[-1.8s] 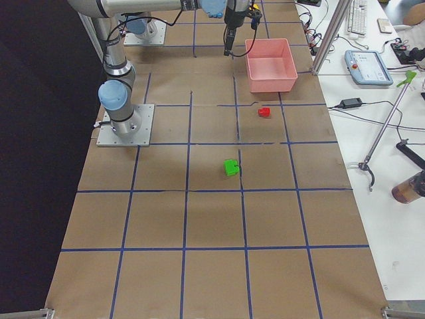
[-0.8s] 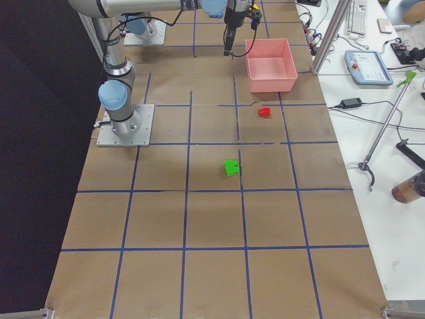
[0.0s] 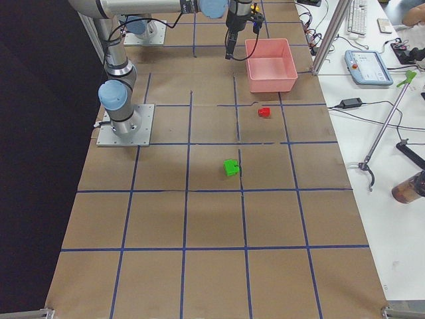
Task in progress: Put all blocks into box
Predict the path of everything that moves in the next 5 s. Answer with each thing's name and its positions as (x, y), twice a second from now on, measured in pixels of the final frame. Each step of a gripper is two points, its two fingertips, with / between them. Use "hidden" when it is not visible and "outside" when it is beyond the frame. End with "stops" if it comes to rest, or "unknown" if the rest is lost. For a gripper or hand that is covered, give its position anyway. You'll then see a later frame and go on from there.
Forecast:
green block: (231, 167) (231, 167) (231, 167) (231, 167) (231, 167) (231, 167) (231, 167) (231, 167) (231, 166) (233, 159) (236, 132)
blue block: hidden hidden hidden hidden (215, 13) (215, 13) (215, 13) (215, 13) (219, 8) (223, 4) (232, 4)
robot's left gripper: outside outside outside outside outside/(219, 4) (217, 5)/(215, 10) (217, 9)/(214, 14) (217, 12)/(215, 16) (216, 13)/(215, 15) (221, 9)/(221, 9) (230, 9)/(229, 10)
robot's right gripper: (230, 46)/(228, 59) (235, 63)/(234, 79) (238, 87)/(241, 104) (238, 117)/(246, 135) (240, 133)/(247, 152) (238, 146)/(243, 164) (232, 154)/(237, 171) (229, 158)/(234, 175) (229, 162)/(232, 174) (230, 157)/(233, 170) (235, 129)/(236, 142)

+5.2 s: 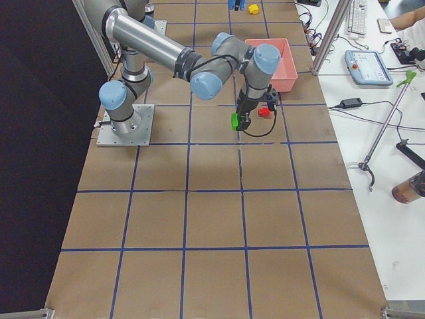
green block: (238, 121) (238, 118) (238, 115) (241, 109) (249, 94) (251, 68) (257, 53) (266, 57) (271, 71) hidden hidden
blue block: (236, 3) hidden hidden hidden hidden (264, 64) (264, 64) (264, 64) (265, 62) hidden hidden
robot's left gripper: (237, 10)/(237, 11) (255, 22)/(256, 23) (267, 41)/(267, 43) (265, 41)/(267, 46) (263, 23)/(265, 30) (258, 9)/(257, 16) (253, 0)/(248, 6) outside/(249, 3) (258, 1)/(250, 6) stops
robot's right gripper: (237, 117)/(238, 130) (238, 107)/(239, 120) (238, 107)/(239, 120) (239, 108)/(240, 121) (248, 91)/(249, 102) (251, 66)/(250, 75) (256, 50)/(255, 58) (269, 53)/(270, 61) (272, 51)/(272, 63) (278, 53)/(279, 65) (279, 69)/(282, 83)

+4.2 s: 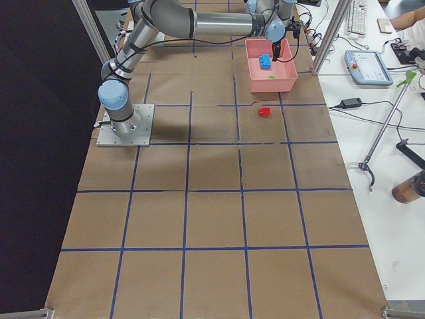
red block: (264, 112) (264, 112) (264, 112) (264, 112) (264, 112) (264, 112) (265, 109) (266, 105) (265, 98) (260, 83) (257, 76)
yellow block: hidden hidden hidden (253, 9) (253, 9) (254, 9) (258, 11) (263, 13) (267, 15) hidden hidden
robot's left gripper: (258, 3)/(249, 7) (257, 3)/(248, 8) (257, 5)/(248, 10) (256, 7)/(248, 11) (256, 9)/(248, 12) (256, 9)/(250, 12) (257, 6)/(251, 9) (264, 8)/(258, 12) (266, 18)/(263, 24) (266, 32)/(266, 38) (264, 38)/(264, 46)
robot's right gripper: (274, 49)/(274, 61) (280, 59)/(282, 72) (272, 74)/(275, 88) (263, 85)/(265, 99) (265, 97)/(267, 110) (264, 103)/(265, 116) (263, 106)/(264, 118) (264, 109)/(264, 114) (267, 97)/(268, 102) (259, 81)/(260, 86) (255, 76)/(256, 81)

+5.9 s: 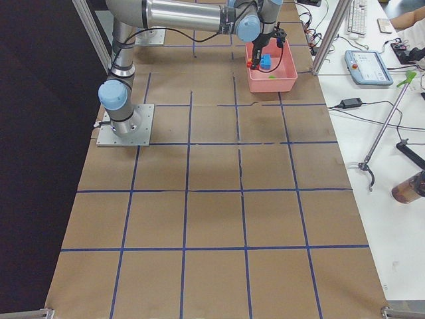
red block: (252, 64) (256, 66) (260, 68) (264, 68) (267, 70) (270, 72) stops
robot's left gripper: outside/(245, 6) outside outside outside stops
robot's right gripper: (253, 64)/(252, 68) (255, 60)/(254, 64) (261, 67)/(261, 72) (266, 55)/(265, 66) (266, 49)/(265, 61) (266, 49)/(265, 61) (264, 49)/(263, 60) (249, 50)/(250, 63) (232, 45)/(232, 58) (228, 41)/(226, 54) (230, 44)/(229, 57)

